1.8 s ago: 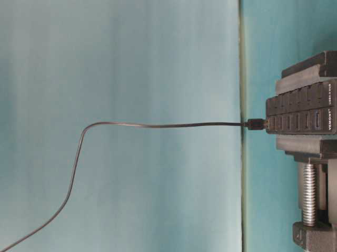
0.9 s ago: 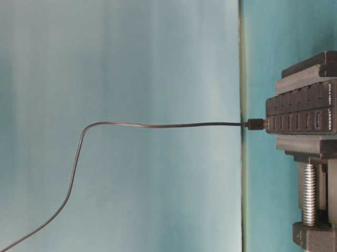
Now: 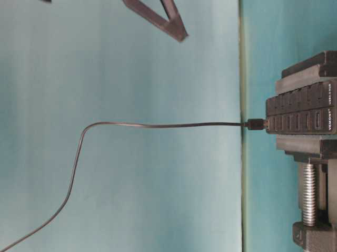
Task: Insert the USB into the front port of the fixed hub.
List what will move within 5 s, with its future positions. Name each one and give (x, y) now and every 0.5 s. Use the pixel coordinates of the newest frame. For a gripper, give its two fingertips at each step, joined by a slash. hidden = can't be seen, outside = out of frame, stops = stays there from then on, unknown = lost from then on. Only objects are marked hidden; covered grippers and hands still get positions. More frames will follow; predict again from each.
black USB plug: (257, 124) (257, 124) (257, 124) (257, 124) (257, 124) (257, 124) (257, 124) (257, 124) (256, 125) (242, 129) (223, 130)
black robot gripper: (184, 39)/(183, 38) (208, 68)/(206, 67) (230, 96)/(229, 94) (238, 103)/(236, 102) (244, 111)/(243, 110) (250, 121)/(249, 119) (256, 131)/(253, 125) (257, 130)/(255, 126) (256, 131)/(254, 127) (241, 134)/(240, 131) (221, 135)/(221, 132)

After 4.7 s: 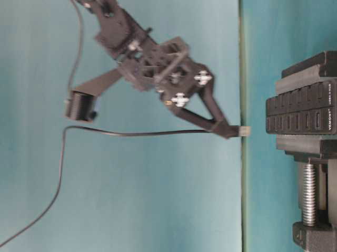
black USB plug: (233, 131) (216, 130) (199, 129) (206, 130) (226, 122) (263, 122) (278, 121) (287, 120) (295, 120) (298, 119) (301, 119)
black robot gripper: (232, 135)/(231, 133) (214, 134)/(213, 132) (197, 133)/(197, 131) (203, 135)/(202, 132) (222, 128)/(221, 124) (259, 128)/(257, 124) (274, 127)/(272, 124) (284, 127)/(282, 124) (293, 126)/(290, 123) (297, 126)/(294, 123) (301, 126)/(298, 123)

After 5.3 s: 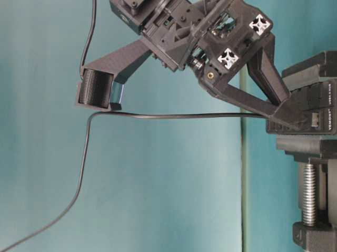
black robot gripper: (303, 125)/(300, 122) (309, 127)/(304, 123) (317, 127)/(308, 122) (328, 127)/(310, 119) (335, 127)/(311, 118) (331, 120)/(307, 112) (313, 106)/(291, 101) (276, 90)/(260, 90) (241, 72)/(231, 75) (224, 55)/(217, 62) (223, 50)/(215, 58)

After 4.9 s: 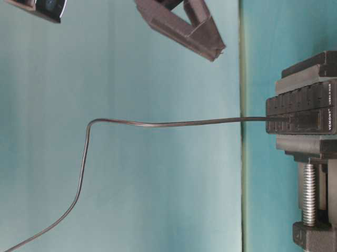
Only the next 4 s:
black robot gripper: (222, 51)/(214, 59) (228, 43)/(219, 53) (229, 36)/(220, 48) (224, 33)/(215, 46) (222, 30)/(214, 43) (227, 26)/(218, 40) (230, 23)/(221, 38) stops

